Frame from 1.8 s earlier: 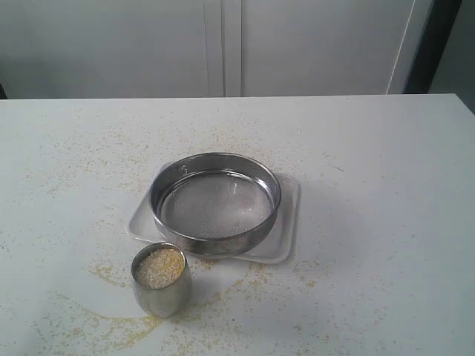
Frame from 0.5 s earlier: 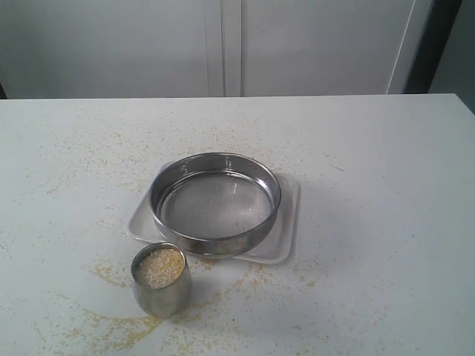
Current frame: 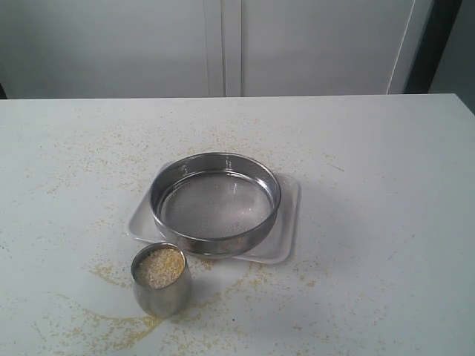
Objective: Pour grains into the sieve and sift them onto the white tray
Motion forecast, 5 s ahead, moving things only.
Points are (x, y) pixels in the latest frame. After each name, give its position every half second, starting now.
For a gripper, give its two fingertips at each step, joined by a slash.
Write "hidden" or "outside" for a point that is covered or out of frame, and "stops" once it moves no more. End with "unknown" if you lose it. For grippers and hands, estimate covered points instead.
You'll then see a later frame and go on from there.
small steel cup: (161, 280) (161, 280) (161, 280) (161, 280) (161, 280) (161, 280) (161, 280) (160, 275) (159, 271) (160, 272) (157, 254)
robot's left gripper: outside (60, 143)/(63, 145) (119, 188)/(142, 219) (134, 207)/(165, 251) (142, 228)/(174, 275) (156, 242)/(186, 297) (162, 236)/(195, 285) (167, 246)/(201, 286) (170, 257)/(197, 290) (174, 262)/(199, 300) (171, 246)/(198, 280)

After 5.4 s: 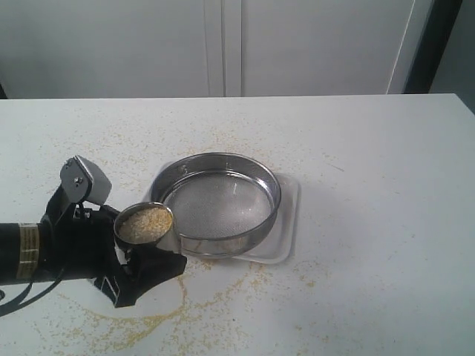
small steel cup: (148, 235) (147, 187) (146, 138) (153, 112) (171, 118) (186, 127) (185, 132) stops
robot's left gripper: (161, 235)/(192, 264) (147, 167)/(185, 189) (150, 120)/(190, 139) (154, 102)/(194, 131) (169, 107)/(203, 145) (182, 109)/(210, 154) (186, 115)/(212, 160) (186, 112)/(206, 161) (187, 110)/(204, 161) stops

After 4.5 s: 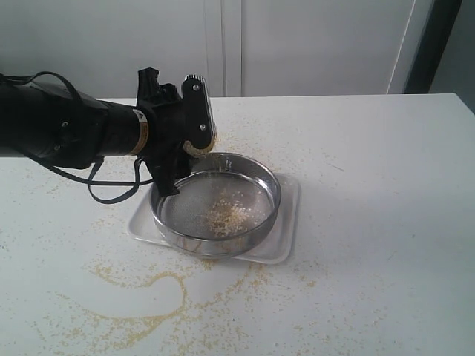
robot's left gripper: (188, 110)/(203, 161) (190, 109)/(201, 162) (190, 109)/(200, 162) (188, 108)/(198, 161) (188, 107)/(196, 161) (189, 107)/(195, 161) (190, 106)/(194, 160) (188, 105)/(190, 159) (187, 104)/(189, 158) (188, 92)/(191, 146) (189, 104)/(191, 156)

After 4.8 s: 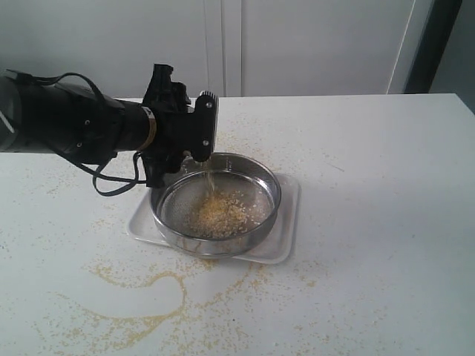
small steel cup: (183, 128) (185, 130) (188, 132) (189, 133) (189, 134) (189, 136) (187, 142) (187, 155) (188, 151) (189, 149) (190, 139)
robot's left gripper: (190, 102)/(192, 154) (187, 104)/(189, 155) (195, 105)/(195, 157) (193, 104)/(193, 156) (197, 103)/(190, 155) (197, 102)/(188, 153) (193, 109)/(181, 158) (195, 122)/(180, 168) (199, 119)/(177, 162) (212, 123)/(179, 159) (218, 125)/(178, 154)

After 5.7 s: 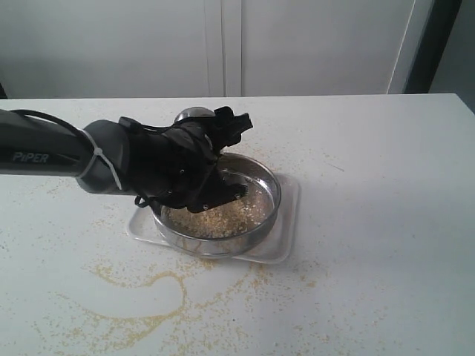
small steel cup: (198, 139) (193, 125) (170, 97) (112, 93) (63, 129) (75, 168) (78, 182) (78, 188) (78, 194) stops
robot's left gripper: (231, 121)/(186, 144) (223, 102)/(183, 133) (157, 77)/(181, 129) (106, 92)/(155, 105) (56, 132)/(102, 126) (70, 165)/(113, 161) (71, 192)/(114, 189) (68, 191)/(117, 187) (65, 169)/(120, 167) (47, 126)/(98, 129) (27, 150)/(30, 151)

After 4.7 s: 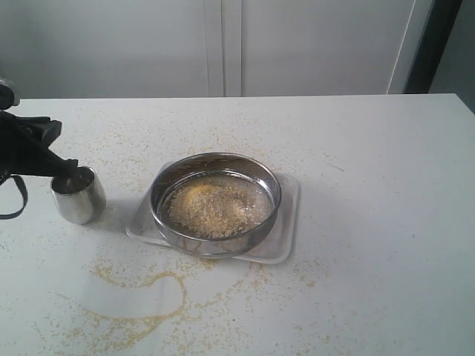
robot's left gripper: (48, 117)/(66, 122) (8, 165)/(12, 166) outside outside stops
robot's right gripper: outside outside outside outside outside outside outside (447, 163)/(447, 163) (306, 161)/(312, 159) (262, 157)/(297, 149) (262, 169)/(292, 159)

